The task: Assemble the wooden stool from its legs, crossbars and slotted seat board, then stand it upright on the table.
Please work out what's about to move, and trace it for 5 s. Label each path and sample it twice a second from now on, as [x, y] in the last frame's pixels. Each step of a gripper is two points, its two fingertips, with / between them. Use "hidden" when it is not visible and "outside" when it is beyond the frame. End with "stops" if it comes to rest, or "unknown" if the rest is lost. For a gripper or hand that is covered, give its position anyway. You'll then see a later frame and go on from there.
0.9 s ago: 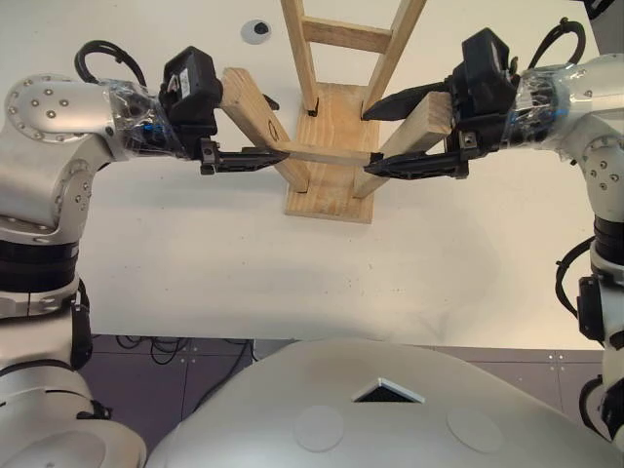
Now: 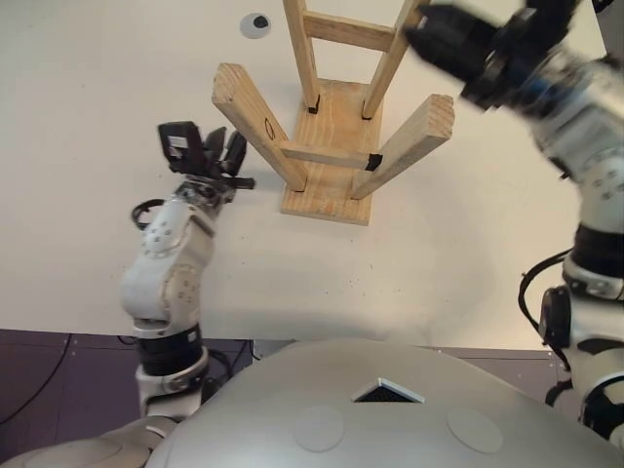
wooden stool: [336, 107] [308, 107] [294, 107] [302, 106] [322, 112] [324, 115] [324, 116] [324, 114] [324, 104] stops
left gripper: [241, 131]/[225, 127] [175, 58]/[160, 52] [164, 40]/[149, 33] [234, 107]/[221, 97] [252, 94]/[241, 85] [223, 138]/[215, 128] [265, 195]/[256, 177] [277, 172]/[266, 159] [272, 127]/[263, 125] [255, 112]/[246, 109] [219, 140]/[209, 118]
right gripper: [403, 33]/[419, 8] [317, 79]/[333, 66] [309, 85]/[323, 78] [415, 32]/[427, 20] [380, 116]/[390, 107] [387, 179]/[395, 158] [373, 195]/[381, 169] [363, 180]/[371, 163] [372, 149]/[379, 143] [379, 145]/[386, 140] [384, 183]/[394, 162]

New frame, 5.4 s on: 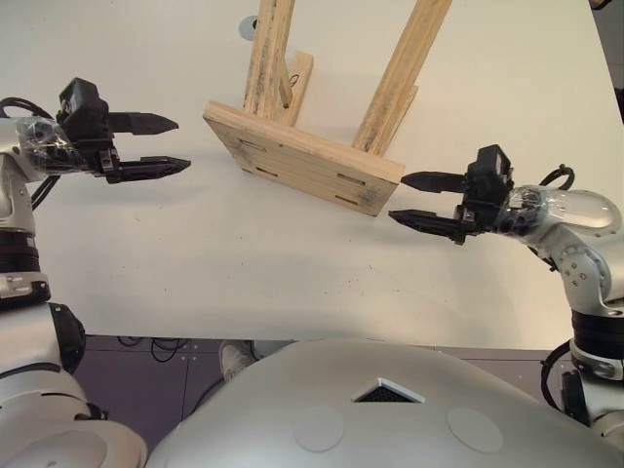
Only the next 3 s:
wooden stool: [324, 107] [321, 106] [337, 104] [350, 81] [327, 48] [323, 46] [326, 51]
left gripper: [191, 163]/[178, 126] [228, 157]/[219, 119] [251, 152]/[243, 124] [235, 77]/[229, 77] [215, 11]/[210, 12] [177, 43]/[168, 45] [142, 86]/[130, 91]
right gripper: [388, 214]/[401, 179] [378, 194]/[388, 172] [401, 182]/[409, 160] [454, 126]/[461, 122] [428, 22]/[431, 25] [436, 45]/[444, 48] [453, 90]/[467, 94]

